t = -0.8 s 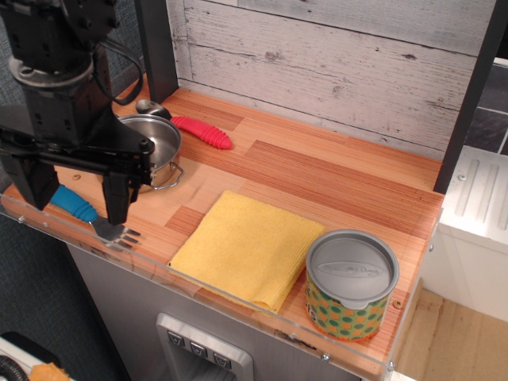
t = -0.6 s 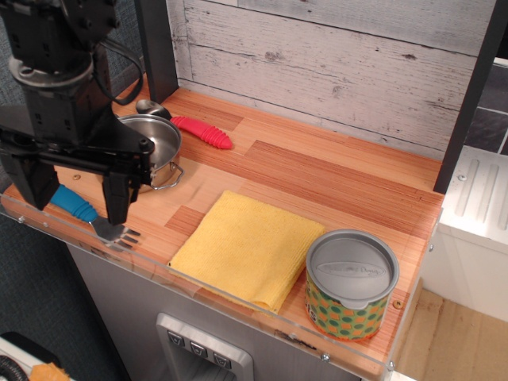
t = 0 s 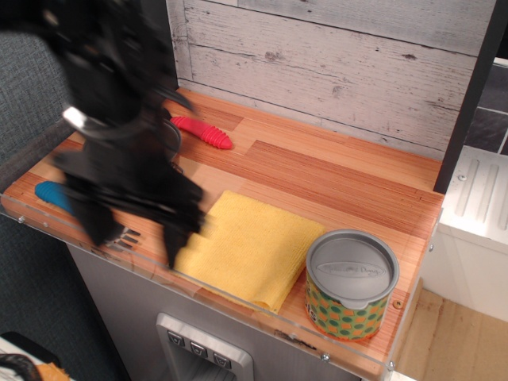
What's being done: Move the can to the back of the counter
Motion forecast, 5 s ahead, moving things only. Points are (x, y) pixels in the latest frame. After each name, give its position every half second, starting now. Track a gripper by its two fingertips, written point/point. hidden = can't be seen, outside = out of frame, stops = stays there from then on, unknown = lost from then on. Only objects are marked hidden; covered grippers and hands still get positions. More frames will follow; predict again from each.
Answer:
green and orange dotted can: (350, 285) (350, 285) (350, 284) (350, 276) (358, 242) (360, 200) (365, 174) (367, 159) (367, 153) stops
black robot gripper: (98, 245)/(172, 268) (200, 290)/(271, 327) (250, 299)/(322, 335) (292, 299)/(365, 333) (310, 264)/(381, 292) (318, 225)/(384, 245) (327, 199)/(390, 214) (323, 179)/(384, 194) (309, 164)/(371, 179) (294, 153)/(356, 168) (307, 180)/(378, 203)

